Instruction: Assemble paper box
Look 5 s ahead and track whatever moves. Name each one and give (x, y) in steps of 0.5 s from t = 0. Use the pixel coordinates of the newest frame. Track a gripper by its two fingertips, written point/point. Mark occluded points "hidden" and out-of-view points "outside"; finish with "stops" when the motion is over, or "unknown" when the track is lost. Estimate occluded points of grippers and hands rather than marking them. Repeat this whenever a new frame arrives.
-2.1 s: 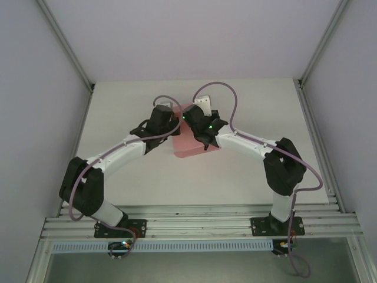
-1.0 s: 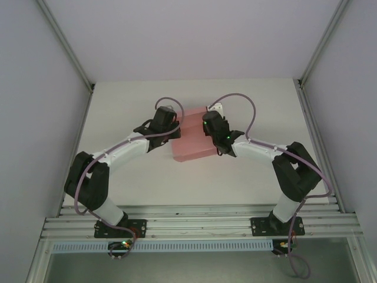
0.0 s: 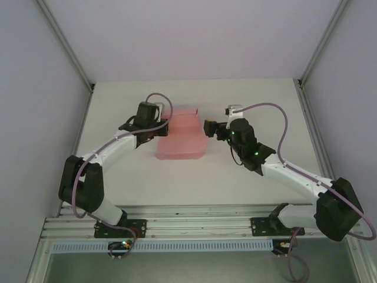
pink paper box: (181, 134) (174, 148) (167, 161) (176, 157) (182, 154) (183, 152) (182, 150) (179, 148) (184, 134) (193, 120) (196, 124)
robot's left gripper: (166, 124)/(167, 124) (171, 135)/(171, 135) (173, 141)/(173, 141) (185, 136)/(184, 145) (190, 127)/(191, 141) (188, 129)/(189, 141) (188, 134)/(188, 139) (186, 134)/(186, 134) (174, 93)/(174, 93) (173, 97)/(173, 97) (175, 98)/(175, 98)
robot's right gripper: (209, 119)/(230, 117) (225, 126)/(246, 128) (228, 129)/(250, 132) (232, 130)/(254, 133) (235, 131)/(257, 135) (236, 132)/(258, 136) (236, 132)/(258, 136) (237, 133)/(259, 138) (216, 130)/(237, 130) (207, 119)/(223, 115) (206, 109)/(214, 107)

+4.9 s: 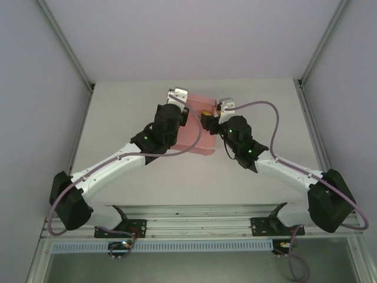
pink paper box: (195, 124) (198, 124) (197, 125) (196, 125) (199, 126) (198, 125) (197, 123) (198, 123) (197, 126) (198, 128) (201, 143)
robot's left gripper: (176, 98)/(176, 98) (172, 99)/(181, 101) (164, 104)/(179, 107) (168, 105)/(180, 108) (169, 105)/(181, 109) (178, 108)/(185, 110) (183, 103)/(184, 104) (178, 100)/(186, 103) (176, 102)/(189, 106) (172, 105)/(191, 111) (166, 106)/(188, 111)
robot's right gripper: (204, 111)/(216, 108) (215, 107)/(216, 107) (220, 110)/(220, 110) (219, 111)/(219, 111) (222, 112)/(223, 112) (220, 112)/(221, 112) (219, 112)/(220, 112) (220, 112)/(220, 112) (221, 114)/(221, 114) (221, 116)/(222, 116) (221, 150)/(221, 150)

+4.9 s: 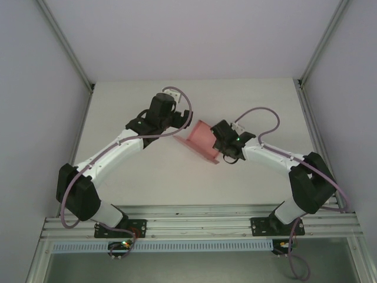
pink paper box: (201, 142) (199, 147) (206, 143) (208, 143) (208, 143) (204, 143) (206, 147) (208, 151) (204, 153) (199, 154) (199, 154)
robot's left gripper: (167, 106)/(189, 112) (162, 105)/(184, 111) (158, 108)/(180, 112) (153, 113)/(175, 116) (145, 119)/(167, 121) (145, 122)/(167, 124) (145, 124)/(166, 126) (145, 125)/(166, 126) (147, 125)/(168, 126) (145, 125)/(166, 127) (146, 128)/(167, 131)
robot's right gripper: (223, 145)/(223, 145) (217, 156)/(218, 157) (216, 146)/(229, 159) (215, 119)/(233, 113) (217, 136)/(223, 122) (205, 140)/(207, 128) (204, 134)/(205, 132) (220, 137)/(220, 137) (215, 153)/(220, 156) (213, 149)/(234, 151) (225, 143)/(235, 125)

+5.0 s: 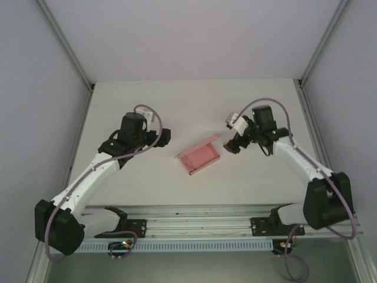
pink paper box: (199, 154) (199, 154) (196, 154) (194, 150) (194, 150) (194, 140) (188, 135) (188, 133) (187, 132) (187, 127) (186, 123)
robot's left gripper: (146, 128)/(167, 131) (146, 132)/(167, 135) (146, 132)/(167, 135) (148, 129)/(168, 136) (166, 130)/(174, 137) (154, 130)/(171, 139) (155, 132)/(167, 134) (168, 132)/(175, 133) (175, 131)/(176, 131) (172, 125)/(172, 125) (169, 124)/(170, 124)
robot's right gripper: (224, 142)/(234, 124) (215, 140)/(217, 123) (207, 135)/(207, 132) (211, 137)/(211, 137) (211, 139)/(211, 139) (212, 133)/(212, 132) (208, 126)/(208, 126) (206, 128)/(206, 127) (204, 131)/(209, 121) (221, 134)/(235, 134) (201, 125)/(209, 125)

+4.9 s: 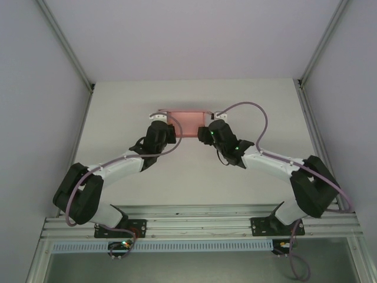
pink paper box: (187, 123) (184, 121) (180, 118) (178, 115) (186, 122) (188, 126) (188, 126) (192, 120) (191, 120) (191, 119) (193, 116)
robot's left gripper: (170, 124)/(171, 124) (169, 124)/(169, 124) (169, 121)/(169, 121) (166, 121)/(171, 120) (163, 121)/(180, 121) (167, 130)/(177, 129) (171, 128)/(179, 127) (165, 129)/(175, 128) (171, 121)/(177, 120) (172, 121)/(175, 121) (173, 118)/(176, 118)
robot's right gripper: (202, 128)/(213, 128) (201, 122)/(206, 122) (203, 124)/(203, 124) (202, 124)/(202, 124) (207, 131)/(207, 131) (208, 134)/(208, 134) (209, 134)/(209, 134) (209, 130)/(209, 130) stops

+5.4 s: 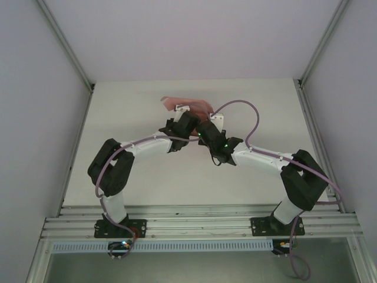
pink paper box: (190, 115) (190, 116) (190, 117) (191, 119) (193, 134) (194, 141) (194, 142) (194, 141) (194, 140) (193, 136) (192, 130)
robot's left gripper: (176, 120)/(178, 120) (174, 119)/(177, 119) (166, 116)/(178, 117) (165, 121)/(186, 123) (151, 132)/(172, 133) (152, 135)/(171, 136) (166, 126)/(178, 129) (160, 136)/(177, 139) (157, 135)/(175, 138) (150, 139)/(168, 139) (162, 131)/(175, 128)
robot's right gripper: (208, 130)/(208, 130) (207, 129)/(207, 129) (206, 129)/(206, 129) (207, 130)/(207, 130) (209, 148)/(210, 148) (204, 145)/(221, 145) (206, 134)/(221, 125) (208, 147)/(222, 146) (209, 147)/(215, 147) (209, 143)/(209, 143) (208, 137)/(208, 137)

